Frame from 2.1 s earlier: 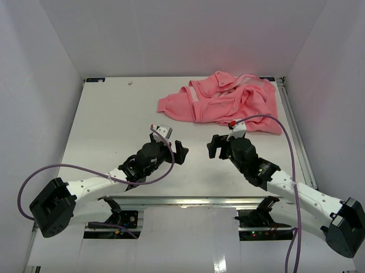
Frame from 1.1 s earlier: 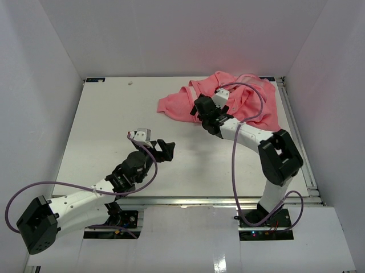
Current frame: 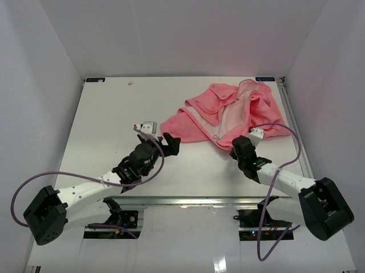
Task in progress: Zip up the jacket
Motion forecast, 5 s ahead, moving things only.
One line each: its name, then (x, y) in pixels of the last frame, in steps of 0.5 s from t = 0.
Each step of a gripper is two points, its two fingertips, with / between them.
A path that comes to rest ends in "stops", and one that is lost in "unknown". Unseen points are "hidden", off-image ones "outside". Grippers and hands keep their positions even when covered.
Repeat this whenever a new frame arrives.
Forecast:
robot's left gripper: (162, 137)/(179, 137) (175, 120)/(190, 121) (198, 127)/(207, 132) (219, 124)/(226, 131) (220, 131)/(226, 138) (223, 130)/(229, 137) (226, 131)/(232, 138) (227, 135)/(232, 140) (229, 137)/(232, 141) (228, 141)/(232, 145) (228, 140)/(233, 144)
robot's right gripper: (234, 147)/(238, 149) (230, 137)/(238, 139) (228, 146)/(235, 148) (233, 150)/(240, 152) (236, 148)/(243, 150) stops

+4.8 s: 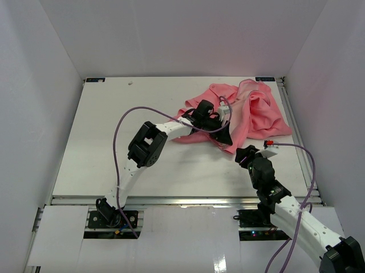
robot's left gripper: (226, 139)/(232, 144) (230, 143)/(233, 145) (230, 146)/(230, 146) (225, 140)/(225, 140) (224, 140)/(224, 140) (221, 139)/(226, 141) (223, 134)/(229, 137) (226, 143)/(231, 145) (229, 146)/(231, 147) (229, 147)/(231, 148) (231, 143)/(234, 145)
robot's right gripper: (238, 149)/(246, 151) (237, 149)/(245, 152) (232, 154)/(240, 156) (227, 146)/(234, 147) (222, 146)/(229, 147) (228, 151)/(228, 151) (232, 155)/(232, 155) stops

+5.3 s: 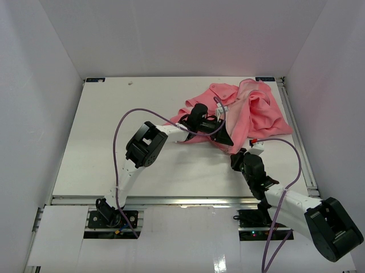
robot's left gripper: (232, 143)/(234, 145) (233, 144)/(233, 144) (231, 146)/(231, 146) (230, 145)/(230, 145) (231, 142)/(231, 142) (230, 141)/(230, 141) (228, 143)/(228, 143) stops
robot's right gripper: (232, 155)/(233, 155) (230, 150)/(236, 152) (228, 146)/(235, 147) (230, 146)/(235, 147) (228, 146)/(234, 146) (225, 145)/(232, 144) (226, 145)/(232, 144) (225, 146)/(228, 144) (224, 147)/(227, 145) stops

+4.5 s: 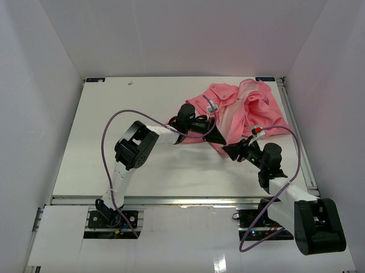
robot's left gripper: (226, 143)/(226, 143) (227, 143)/(227, 143) (227, 143)/(227, 143) (227, 143)/(227, 143) (227, 143)/(227, 143) (227, 143)/(227, 143) (226, 142)/(227, 143) (213, 124)/(217, 127) (212, 110)/(217, 115) (206, 119)/(211, 125) (207, 118)/(213, 124)

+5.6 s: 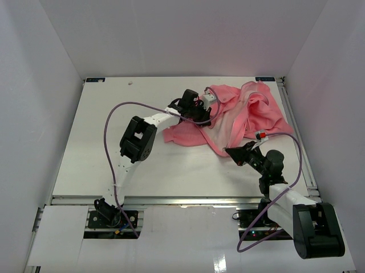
pink jacket: (233, 118) (220, 129) (217, 131) stops
robot's left gripper: (210, 124)/(211, 125) (195, 138)/(196, 139) (194, 136)/(200, 139) (198, 133)/(205, 138) (196, 137)/(203, 142) (195, 137)/(204, 144) (193, 135)/(202, 141) (193, 138)/(201, 144) (196, 139)/(204, 145) stops

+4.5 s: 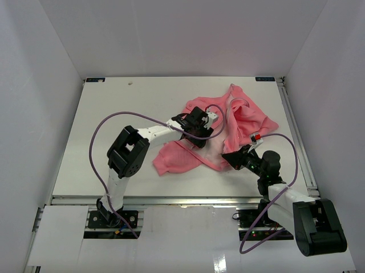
robot's left gripper: (196, 140)/(204, 146) (195, 140)/(203, 147) (194, 140)/(202, 147) (190, 141)/(197, 146) (196, 144)/(196, 144) (200, 135)/(200, 135) (199, 137)/(204, 140) (198, 136)/(205, 140) (199, 139)/(206, 144) (197, 142)/(204, 146) (203, 146)/(203, 146)

